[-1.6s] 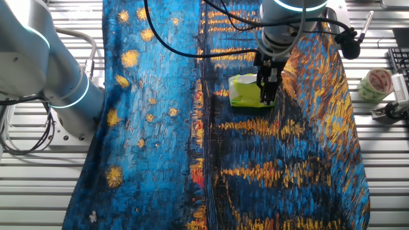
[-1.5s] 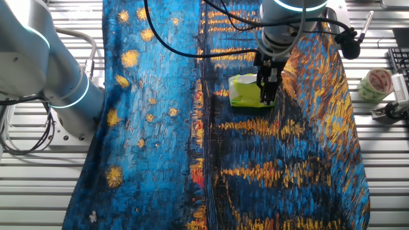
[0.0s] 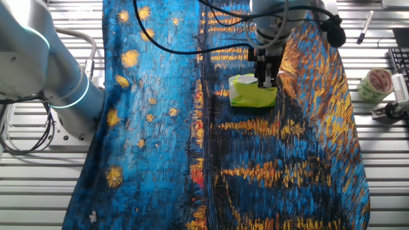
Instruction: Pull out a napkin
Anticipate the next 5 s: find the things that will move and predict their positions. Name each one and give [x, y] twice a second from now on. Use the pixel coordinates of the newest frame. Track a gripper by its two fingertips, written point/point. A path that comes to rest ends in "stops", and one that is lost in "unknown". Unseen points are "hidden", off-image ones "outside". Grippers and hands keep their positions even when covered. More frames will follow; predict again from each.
gripper: [262, 87]/[262, 87] [262, 87]/[262, 87] [261, 85]/[261, 90] [263, 81]/[263, 87] [265, 77]/[265, 83] stops

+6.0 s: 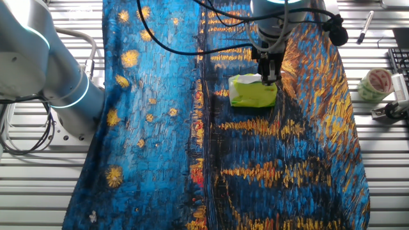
gripper: [265, 76]/[266, 83] [265, 76]/[266, 83] [265, 76]/[265, 83] [265, 76]/[265, 83] [265, 76]/[265, 83] [261, 75]/[261, 81] [260, 71]/[260, 78] [260, 71]/[260, 77] [260, 71]/[260, 78] [260, 66]/[260, 84] [260, 67]/[260, 86]

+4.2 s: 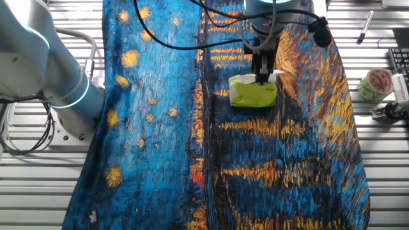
gripper: [260, 69]/[260, 80] [260, 66]/[261, 85] [260, 67]/[260, 86] [259, 70]/[259, 88] [259, 74]/[259, 86] [259, 75]/[259, 85] [259, 77]/[259, 83] [259, 80]/[259, 80] [259, 80]/[259, 80] [260, 77]/[260, 77] [261, 76]/[261, 76]

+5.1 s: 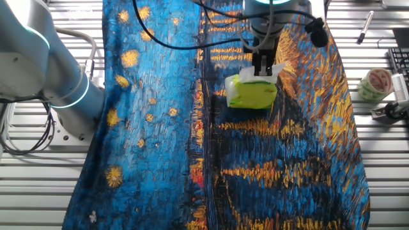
green tissue pack: [251, 91] [252, 89] [252, 89] [252, 88] [252, 87] [252, 85] [252, 83] stops
white napkin: [261, 74] [261, 73] [261, 72] [261, 71] [262, 70] [263, 68] [263, 66] stops
gripper: [261, 74]/[261, 74] [261, 73]/[261, 73] [261, 71]/[261, 71] [262, 71]/[262, 71] [262, 69]/[262, 69] [262, 66]/[262, 66] [262, 65]/[262, 65] stops

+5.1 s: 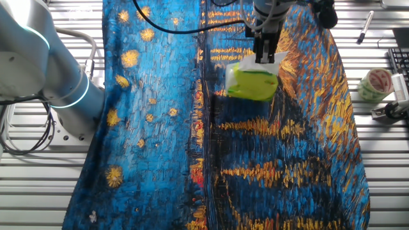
green tissue pack: [251, 82] [251, 84] [251, 83] [252, 90] [252, 98] [252, 105] [253, 110] [253, 115] stops
white napkin: [261, 64] [261, 66] [261, 66] [262, 74] [262, 81] [263, 87] [263, 92] [263, 97] [265, 99] stops
gripper: [261, 63]/[261, 63] [261, 64]/[261, 64] [261, 65]/[261, 65] [260, 70]/[260, 70] [263, 77]/[263, 77] [263, 87]/[263, 87] [263, 93]/[263, 93] [262, 97]/[262, 97] stops

